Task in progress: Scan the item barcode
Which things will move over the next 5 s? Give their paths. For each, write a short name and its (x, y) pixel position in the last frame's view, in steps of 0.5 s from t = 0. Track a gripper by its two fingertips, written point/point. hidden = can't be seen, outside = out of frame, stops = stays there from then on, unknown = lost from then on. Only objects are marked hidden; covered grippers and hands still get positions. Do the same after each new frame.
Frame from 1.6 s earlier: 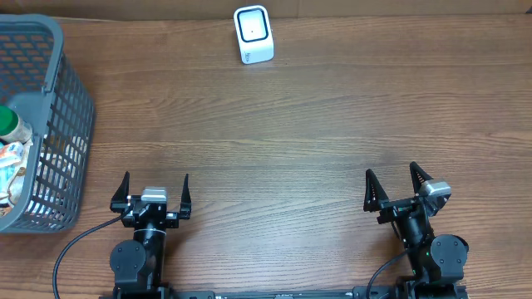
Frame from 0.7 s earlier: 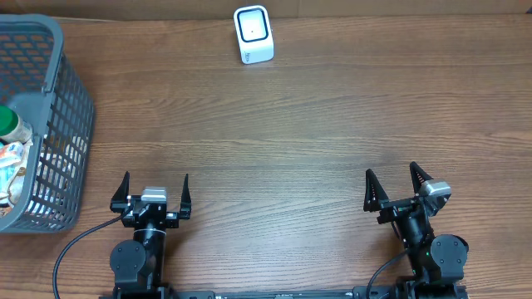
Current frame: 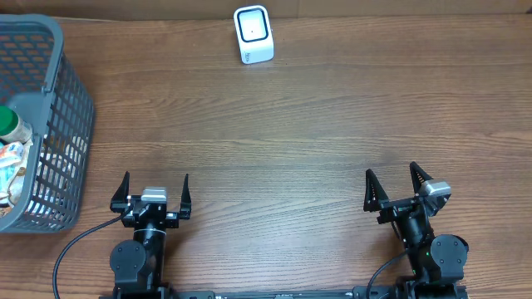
robot's left gripper: (132, 174)/(178, 175) (132, 174)/(178, 175) (132, 174)/(178, 175) (132, 174)/(178, 175) (131, 173)/(178, 174) (123, 154)/(177, 161) (105, 88)/(165, 97) (127, 32)/(180, 40) outside/(39, 49) outside outside/(5, 127)

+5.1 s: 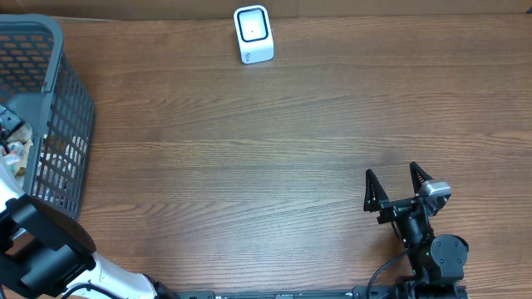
robot's left gripper: outside/(6, 127) outside/(14, 132) (12, 156)/(26, 147) (6, 162)/(22, 152) (14, 160)/(14, 160) outside outside/(3, 124) outside/(20, 148) (7, 160)/(20, 156) (11, 158)/(11, 158) outside

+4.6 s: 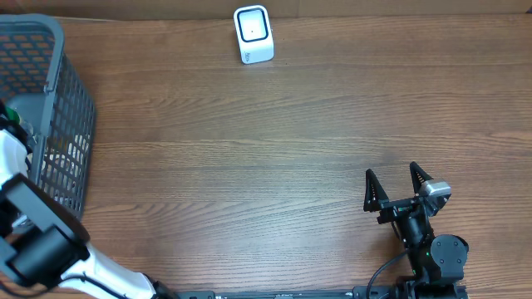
small orange and white packet: hidden (13, 154) hidden hidden hidden hidden hidden hidden hidden (73, 76) (227, 109)
robot's left gripper: (2, 153)/(2, 153) outside outside/(15, 141) outside/(17, 141) outside/(17, 144) outside/(14, 145) (6, 157)/(10, 152) (4, 155)/(4, 155) outside (109, 80)/(109, 79) (233, 114)/(233, 114)

